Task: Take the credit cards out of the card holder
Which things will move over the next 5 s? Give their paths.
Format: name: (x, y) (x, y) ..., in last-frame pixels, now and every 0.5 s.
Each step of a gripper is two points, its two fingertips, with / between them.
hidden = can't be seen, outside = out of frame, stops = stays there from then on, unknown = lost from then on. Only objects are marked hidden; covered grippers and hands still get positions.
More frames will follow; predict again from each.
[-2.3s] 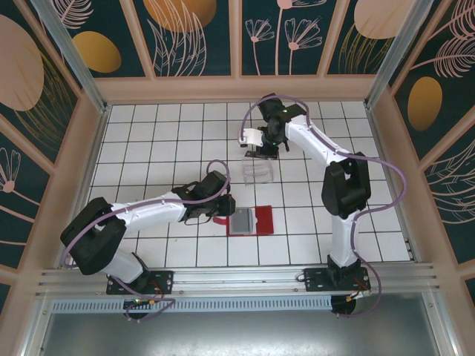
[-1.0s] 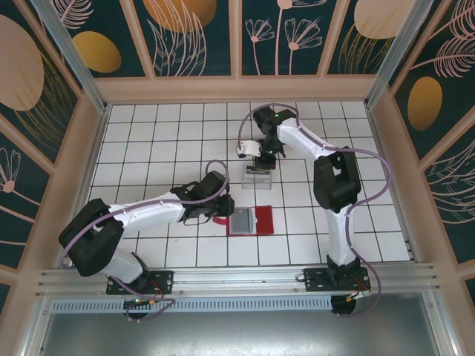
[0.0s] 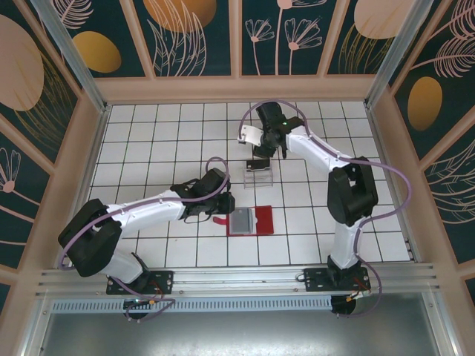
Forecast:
robot's left gripper: (228, 205)/(232, 205) (230, 204)/(234, 204) (230, 204)/(234, 204) (229, 206)/(232, 206) (225, 204)/(228, 203) (223, 204)/(227, 204) (221, 204)/(225, 203) (219, 204)/(222, 203) (211, 203)/(214, 202) (206, 201)/(209, 199) (201, 201)/(204, 199)
robot's right gripper: (258, 151)/(260, 141) (252, 156)/(255, 146) (249, 154)/(252, 144) (241, 154)/(246, 145) (239, 159)/(247, 153) (240, 173)/(248, 170) (234, 184)/(243, 182) (226, 193)/(235, 191) (219, 204)/(228, 202) (215, 211)/(223, 209) (210, 214)/(219, 211)

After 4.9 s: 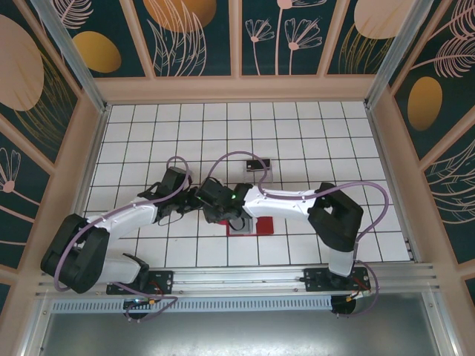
robot's left gripper: (202, 201)/(205, 199) (199, 200)/(202, 199) (196, 202)/(199, 200) (195, 200)/(199, 199) (195, 200)/(199, 199) (196, 200)/(200, 198) (196, 200)/(200, 198) (219, 200)/(222, 200) (235, 210)/(238, 210) (239, 207)/(241, 207) (234, 210)/(236, 210)
robot's right gripper: (211, 213)/(220, 210) (210, 217)/(219, 214) (210, 221)/(222, 217) (225, 218)/(237, 216) (231, 223)/(241, 221) (235, 222)/(246, 220) (239, 221)/(243, 220) (245, 217)/(249, 217) (250, 217)/(257, 217) (270, 217)/(279, 218) (249, 210)/(256, 211)

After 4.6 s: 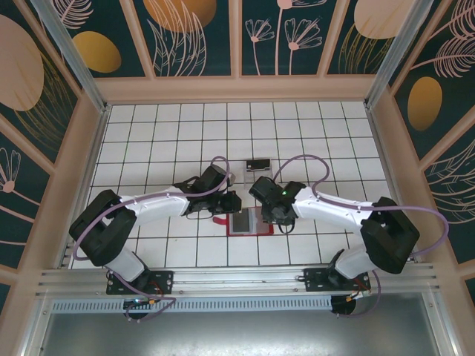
robot's left gripper: (238, 207)/(241, 207) (234, 211)/(235, 211) (233, 218)/(234, 218) stops
robot's right gripper: (271, 217)/(280, 217) (247, 210)/(253, 211) (248, 216)/(251, 217) (247, 218)/(249, 219) stops

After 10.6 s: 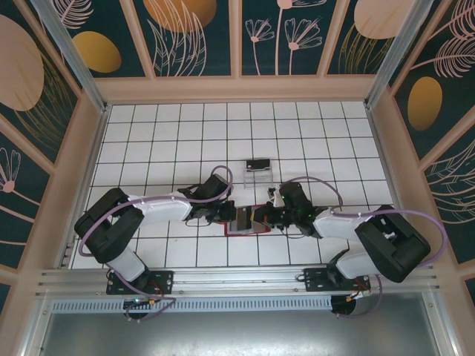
black credit card: (244, 218) (248, 217) (251, 217) (254, 205) (257, 177) (259, 159) (261, 158) (261, 161) (259, 166) (258, 168) hidden
robot's right gripper: (252, 218)/(252, 218) (249, 219)/(251, 220) (253, 218)/(254, 218) (259, 204)/(259, 204) (259, 163)/(260, 163) (264, 158)/(264, 158) (262, 158)/(262, 157) (261, 161)/(261, 161) (259, 168)/(259, 167) (261, 162)/(262, 157) (258, 153)/(261, 147)

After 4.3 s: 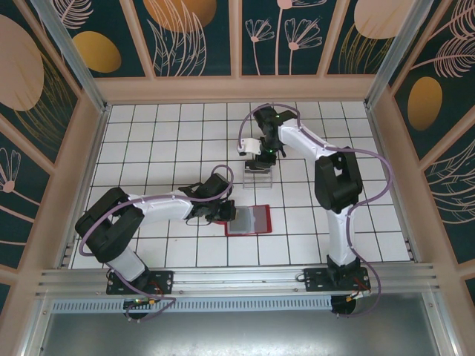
red card holder: (248, 220) (244, 219) (241, 218) (240, 217) (242, 217) (244, 217) (244, 217) (240, 218) (237, 218) (242, 219) (245, 221)
robot's left gripper: (232, 216)/(233, 216) (231, 215)/(232, 215) (222, 210)/(224, 210) (219, 208)/(220, 208) (209, 213)/(211, 213) (216, 219)/(217, 219) (215, 219)/(216, 219) (213, 220)/(214, 220) (214, 217)/(215, 217) (226, 213)/(228, 213) (242, 208)/(243, 208)
robot's right gripper: (260, 165)/(260, 161) (261, 154)/(262, 148) (255, 163)/(259, 161) (241, 194)/(245, 193) (234, 208)/(239, 208) (230, 209)/(239, 208) (229, 215)/(241, 213) (236, 212)/(238, 211) (230, 210)/(231, 210) (233, 210)/(238, 210) (254, 200)/(262, 202)

